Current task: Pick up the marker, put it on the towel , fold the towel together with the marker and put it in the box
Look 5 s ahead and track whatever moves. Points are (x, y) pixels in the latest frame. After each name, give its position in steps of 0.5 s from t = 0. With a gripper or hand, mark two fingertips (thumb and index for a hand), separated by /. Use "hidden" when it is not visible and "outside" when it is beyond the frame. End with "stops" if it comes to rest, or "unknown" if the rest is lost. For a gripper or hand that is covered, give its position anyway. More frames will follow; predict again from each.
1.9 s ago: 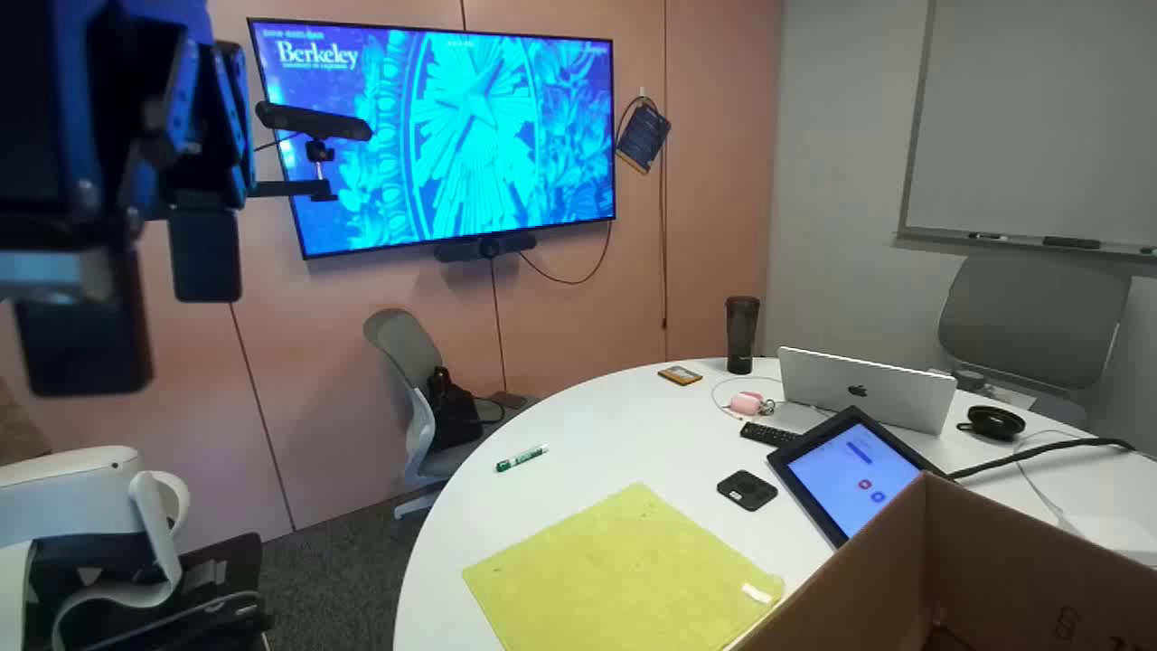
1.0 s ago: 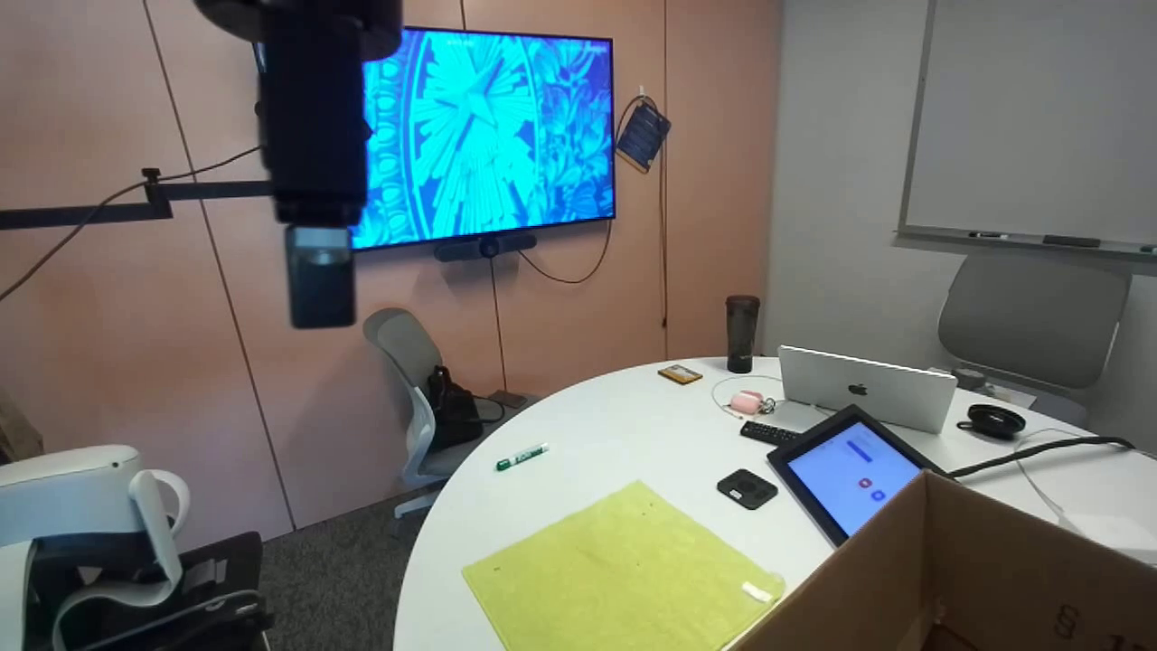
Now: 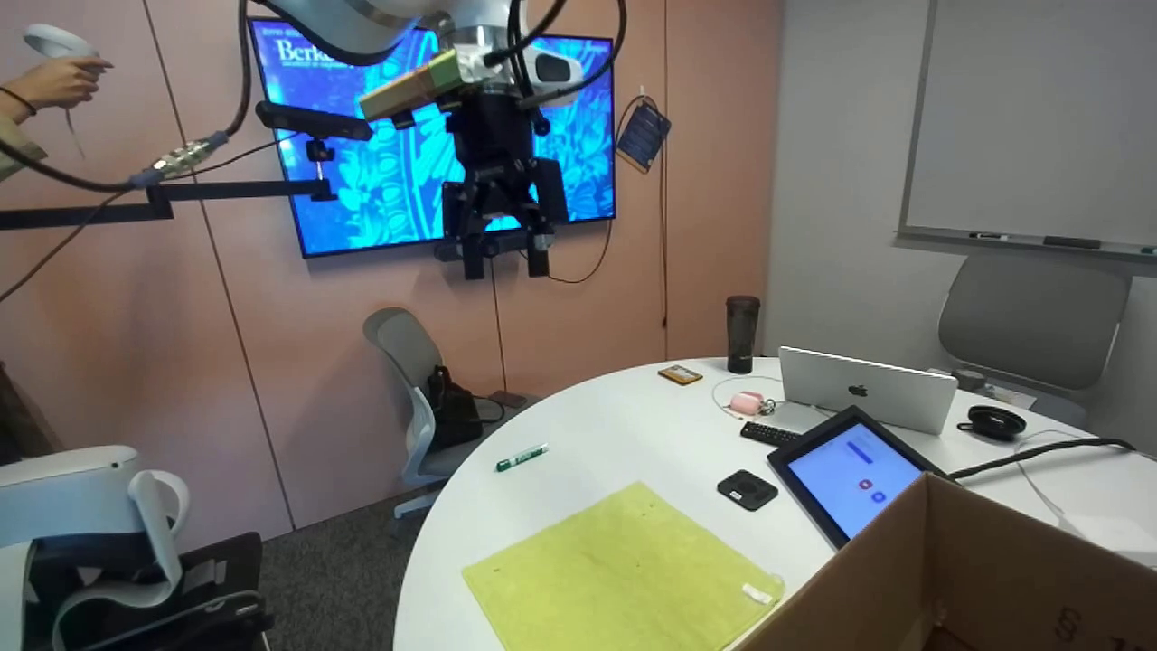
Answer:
hand on the left: (87, 60)/(112, 65) (114, 99)/(138, 103) (141, 139)/(164, 142) (167, 178)/(188, 179) (179, 210)/(196, 209) (204, 221)/(228, 215) outside outside outside outside outside
gripper: (542, 275)/(481, 280) (567, 294)/(511, 296) (577, 320)/(527, 320) (570, 353)/(524, 350) (542, 377)/(500, 373) (538, 392)/(499, 387) (541, 398)/(504, 392) (544, 410)/(510, 402) (542, 433)/(511, 421) (539, 442)/(511, 428) (529, 457)/(501, 444)

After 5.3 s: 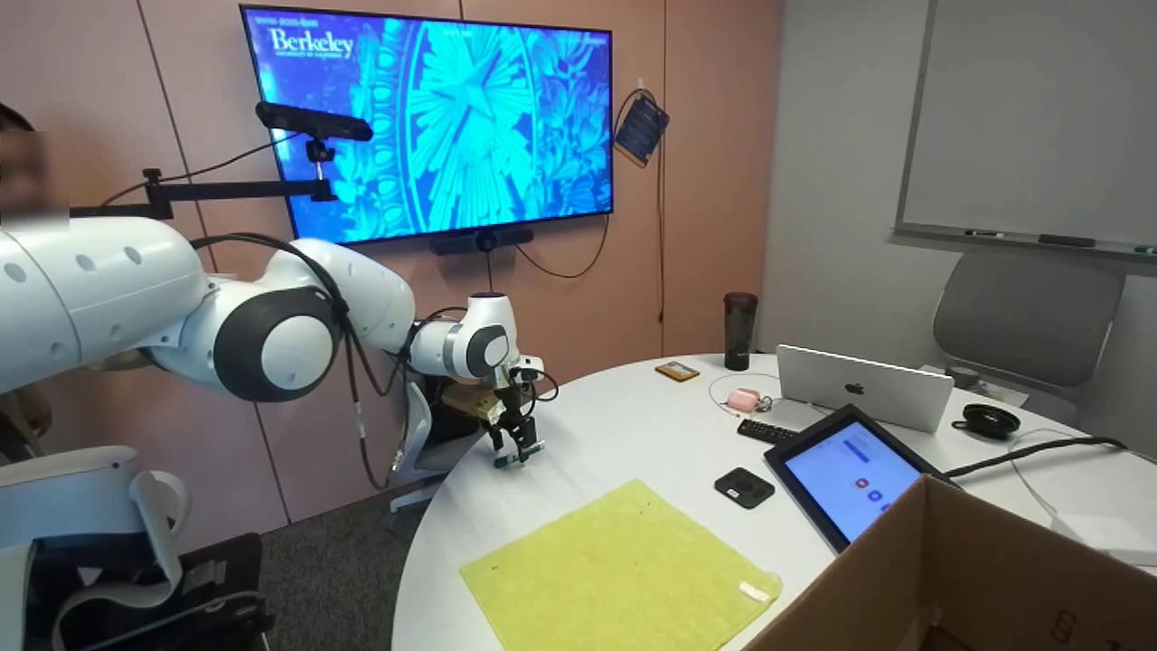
green marker: (521, 456) (521, 456) (522, 458) (525, 460) (535, 440) (561, 414) (584, 421) (591, 455) (590, 516) (609, 556) (606, 573)
hand on the left: outside outside outside outside outside outside outside (16, 234)/(34, 239) (36, 264)/(60, 271) (48, 285)/(77, 290) (56, 297)/(87, 300)
gripper: (526, 459)/(502, 449) (529, 465)/(507, 456) (529, 472)/(515, 465) (528, 473)/(522, 470) (535, 456)/(529, 454) (569, 419)/(562, 417) (592, 432)/(585, 430) (594, 471)/(586, 467) (587, 540)/(580, 535) (606, 577)/(600, 569) (601, 593)/(595, 585)

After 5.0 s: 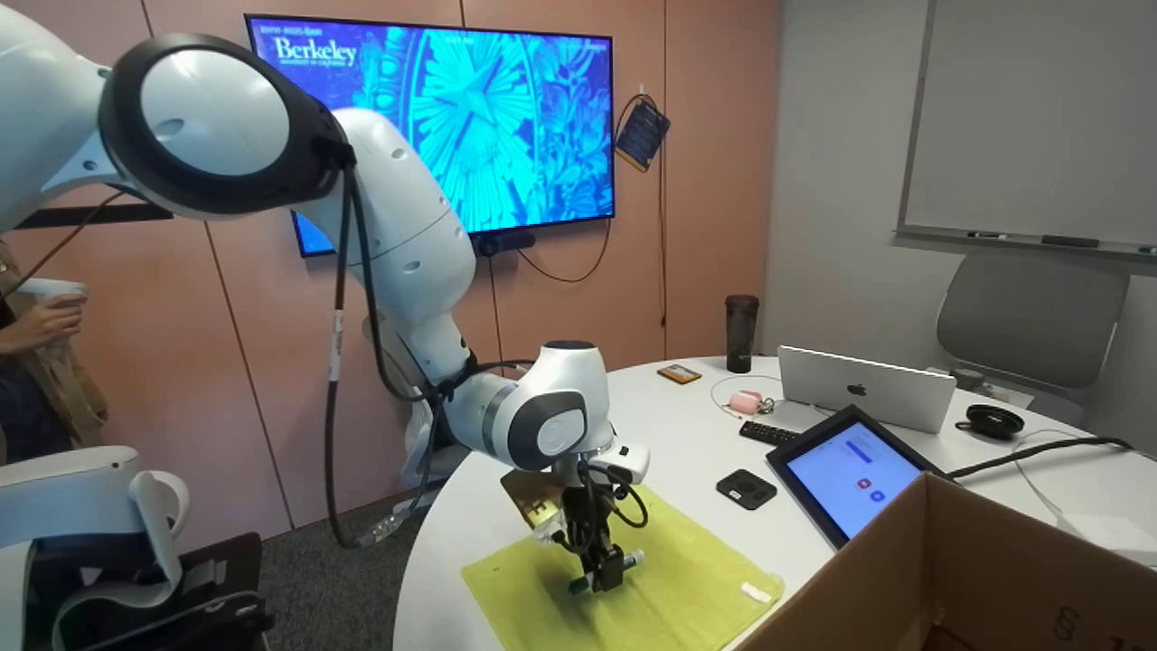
gripper: (601, 593)/(595, 585) (600, 602)/(590, 588) (612, 607)/(586, 571) (608, 646)/(582, 593) outside/(574, 627) outside outside outside outside outside outside

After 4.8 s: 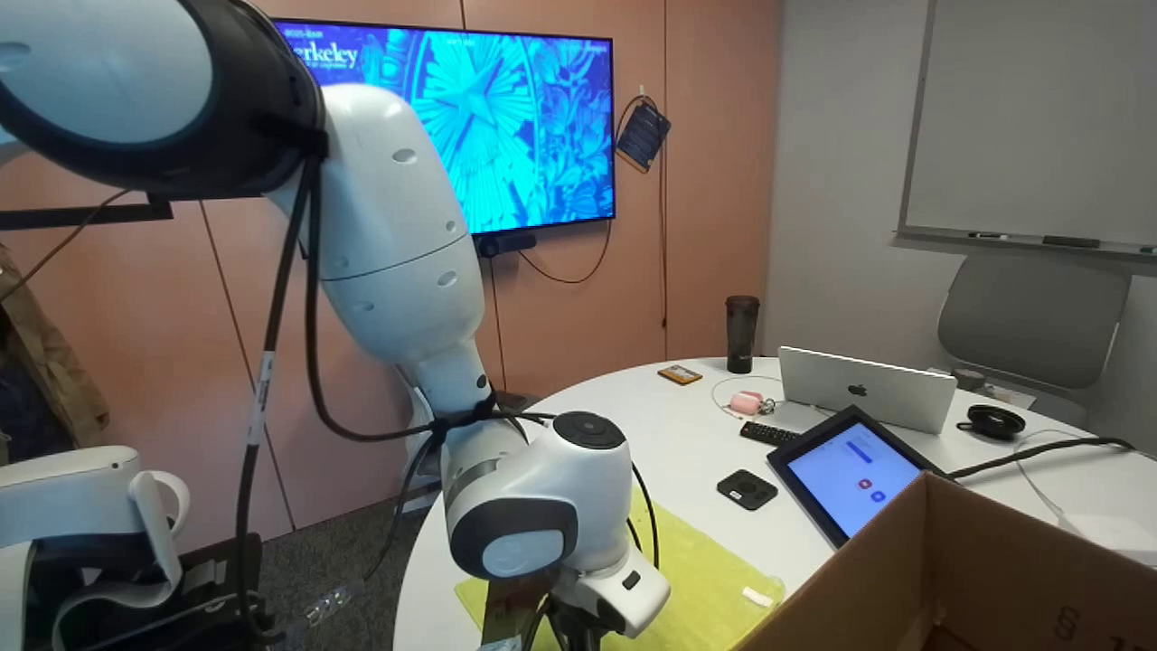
yellow-green towel: (616, 591) (616, 590) (606, 577) (598, 570) (591, 566) stops
hand on the left: outside outside (33, 246)/(60, 251) (31, 249)/(59, 254) (28, 255)/(57, 259) (26, 261)/(55, 263) (19, 269)/(46, 272) (14, 285)/(39, 287) (13, 302)/(36, 303) (9, 307)/(31, 309) outside
gripper: outside outside (576, 595)/(573, 590) (521, 532)/(517, 529) (483, 516)/(478, 515) (489, 529)/(464, 528) (494, 549)/(437, 557) (496, 566)/(437, 590) (507, 585)/(448, 612) (516, 603)/(458, 627) (515, 609)/(492, 618)

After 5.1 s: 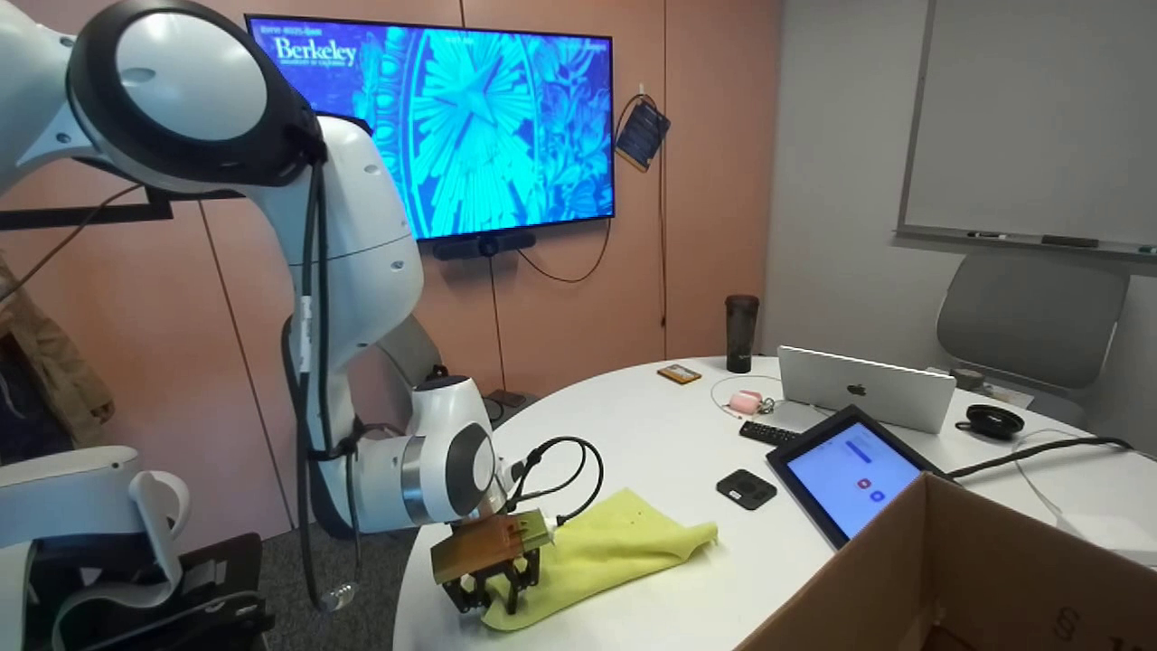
yellow-green towel: (586, 561) (574, 571) (556, 583) stops
hand on the left: outside outside outside outside (61, 240)/(89, 235) (112, 264)/(144, 260) (144, 282)/(172, 276) (150, 302)/(178, 296) (151, 314)/(180, 308) (149, 326)/(176, 323) (132, 316)/(161, 313)
gripper: (512, 611)/(498, 617) (496, 631)/(489, 633) (473, 643)/(464, 644) (511, 590)/(503, 591) (556, 511)/(550, 512) (561, 503)/(547, 503) (562, 505)/(528, 493) (573, 514)/(542, 495) (584, 539)/(554, 516) (600, 548)/(571, 523) (598, 550)/(582, 534)

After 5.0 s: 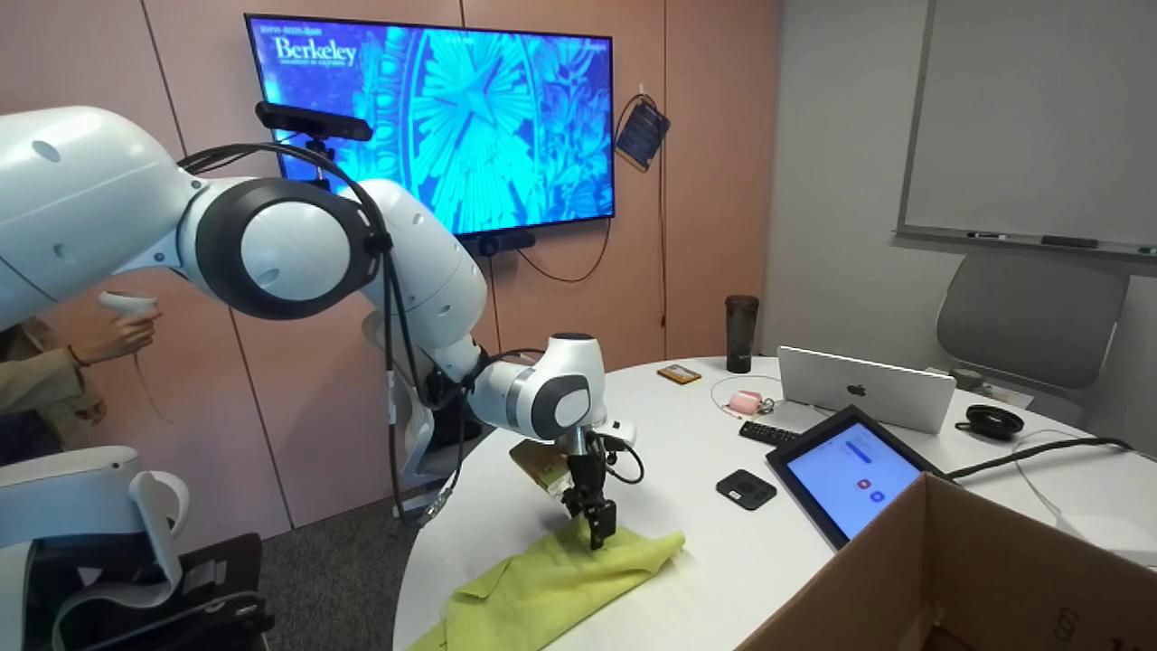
yellow-green towel: (550, 588) (551, 588) (557, 585) (559, 583) (559, 584) (559, 584) (559, 586) (557, 589) (566, 585) (591, 574) (612, 561)
hand on the left: (132, 316)/(161, 313) (103, 284)/(132, 279) (153, 274)/(181, 269) (167, 286)/(192, 284) (142, 298)/(171, 295) (121, 324)/(153, 319) (119, 351)/(149, 344) (112, 332)/(142, 325) (127, 316)/(157, 311) (140, 313)/(169, 308) outside
hand on the right: (87, 414)/(96, 421) (129, 411)/(138, 418) (179, 389)/(187, 398) (185, 386)/(194, 395) (175, 391)/(183, 400) (162, 394)/(171, 403) stops
gripper: (598, 550)/(582, 534) (602, 550)/(600, 548) (619, 527)/(616, 524) (602, 487)/(600, 485) (623, 514)/(617, 507) (655, 555)/(637, 529) (654, 593)/(632, 557) (651, 601)/(635, 575) (654, 583)/(652, 579) (680, 549)/(677, 544) (699, 525)/(696, 521)

